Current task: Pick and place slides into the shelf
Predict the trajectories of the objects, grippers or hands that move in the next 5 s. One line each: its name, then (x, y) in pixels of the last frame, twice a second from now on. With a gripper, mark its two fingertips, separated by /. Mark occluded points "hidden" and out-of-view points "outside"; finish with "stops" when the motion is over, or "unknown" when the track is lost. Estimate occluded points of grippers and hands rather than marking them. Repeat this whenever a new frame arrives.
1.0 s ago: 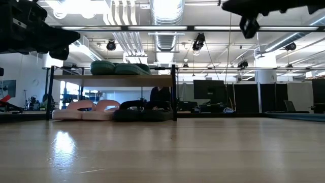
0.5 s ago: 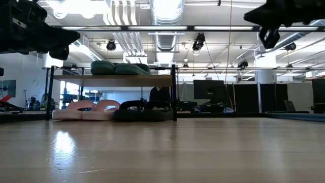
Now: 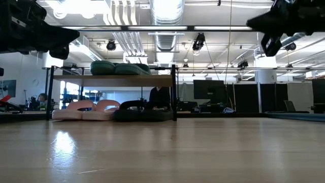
robot's right gripper: (246, 28)/(246, 28) (248, 33)/(248, 33) (250, 38)/(249, 38) (256, 33)/(256, 33) (258, 34)/(257, 34) (256, 37)/(255, 37) stops

